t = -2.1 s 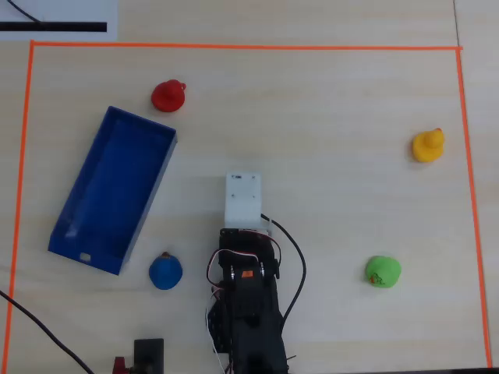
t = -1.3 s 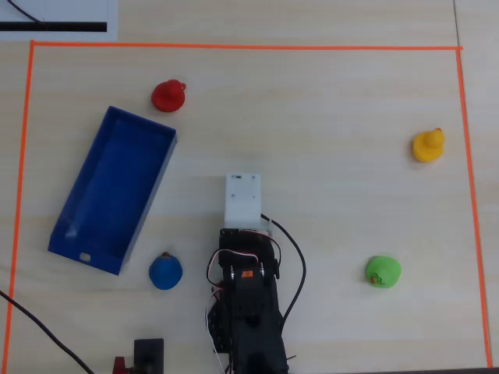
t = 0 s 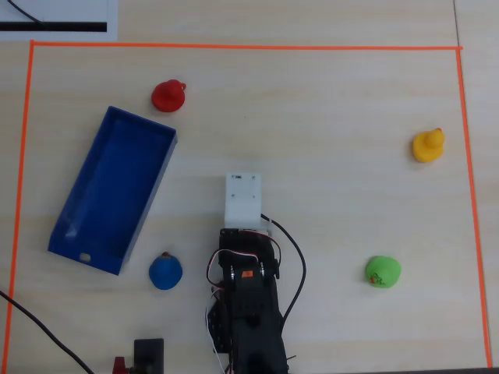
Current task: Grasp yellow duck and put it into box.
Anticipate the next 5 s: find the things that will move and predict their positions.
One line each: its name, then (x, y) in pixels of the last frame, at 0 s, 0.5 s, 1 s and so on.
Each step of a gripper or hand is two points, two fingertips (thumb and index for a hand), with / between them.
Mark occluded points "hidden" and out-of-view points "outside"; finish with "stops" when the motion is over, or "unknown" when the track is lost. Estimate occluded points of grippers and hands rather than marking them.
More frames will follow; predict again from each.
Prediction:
human hand: outside outside outside outside outside outside outside outside outside (5, 208)/(1, 197) (10, 200)/(2, 185)
gripper: (242, 233)/(242, 233) (241, 233)/(241, 233) (248, 202)/(248, 202) (293, 145)/(292, 145) (346, 135)/(339, 130) (394, 149)/(387, 142) (401, 161)/(394, 152) (407, 159)/(397, 145) (417, 156)/(404, 136) (440, 151)/(427, 129) (440, 146)/(426, 123)

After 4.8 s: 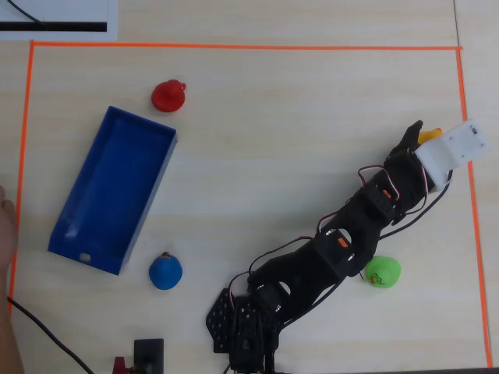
yellow rubber duck: (428, 146) hidden hidden hidden hidden hidden hidden (112, 189) (113, 199) (113, 203) (113, 203)
gripper: (440, 148)/(426, 126) (442, 142)/(428, 119) (435, 143)/(433, 139) (425, 130)/(423, 125) (299, 162)/(295, 160) (180, 213)/(175, 212) (125, 183)/(120, 183) (110, 169)/(104, 168) (124, 155)/(99, 152) (231, 162)/(231, 162) (239, 237)/(239, 237)

